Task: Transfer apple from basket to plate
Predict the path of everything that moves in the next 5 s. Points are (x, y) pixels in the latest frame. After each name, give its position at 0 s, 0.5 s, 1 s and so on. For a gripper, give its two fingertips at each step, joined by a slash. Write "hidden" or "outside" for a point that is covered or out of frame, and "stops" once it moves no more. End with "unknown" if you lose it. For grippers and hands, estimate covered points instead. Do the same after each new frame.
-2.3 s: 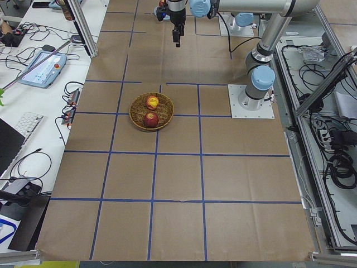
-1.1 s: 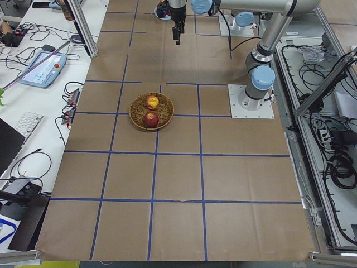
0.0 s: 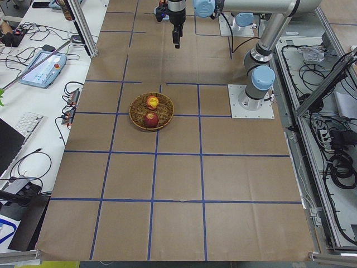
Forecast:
yellow-red apple: (152, 103) (152, 103) (152, 103) (152, 103) (153, 102) (153, 102) (154, 97) (156, 80) (158, 64) (160, 51) (160, 51)
robot's left gripper: (178, 49)/(180, 38) (170, 70)/(175, 59) (155, 92)/(164, 82) (144, 100)/(155, 91) (147, 105)/(157, 96) (149, 108)/(159, 99) (150, 106)/(156, 100) (148, 89)/(153, 83) (154, 61)/(156, 56) (161, 55)/(162, 50) (160, 55)/(162, 50)

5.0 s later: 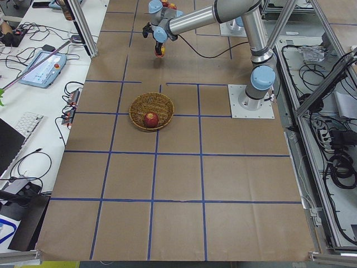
robot's left gripper: (160, 55)/(162, 50) (161, 56)/(162, 51) (161, 56)/(163, 49) (161, 48)/(164, 39) (167, 34)/(169, 24) (178, 31)/(180, 20) (179, 35)/(183, 23) (179, 38)/(183, 26) (177, 40)/(181, 28) stops
robot's right gripper: outside outside outside outside outside outside (162, 20)/(164, 12) (159, 39)/(161, 30) (158, 50)/(161, 41) (159, 57)/(161, 49) (159, 56)/(160, 51)

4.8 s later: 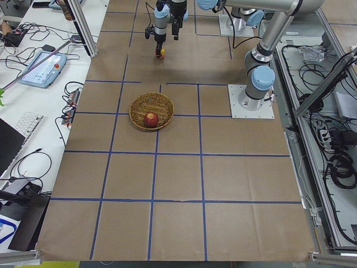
robot's right gripper: (159, 58)/(161, 50) (157, 52)/(158, 47) (156, 26)/(158, 22) (158, 4)/outside outside (165, 2)/outside (165, 4)/(165, 0) (166, 5)/(165, 1) (165, 0)/outside outside outside

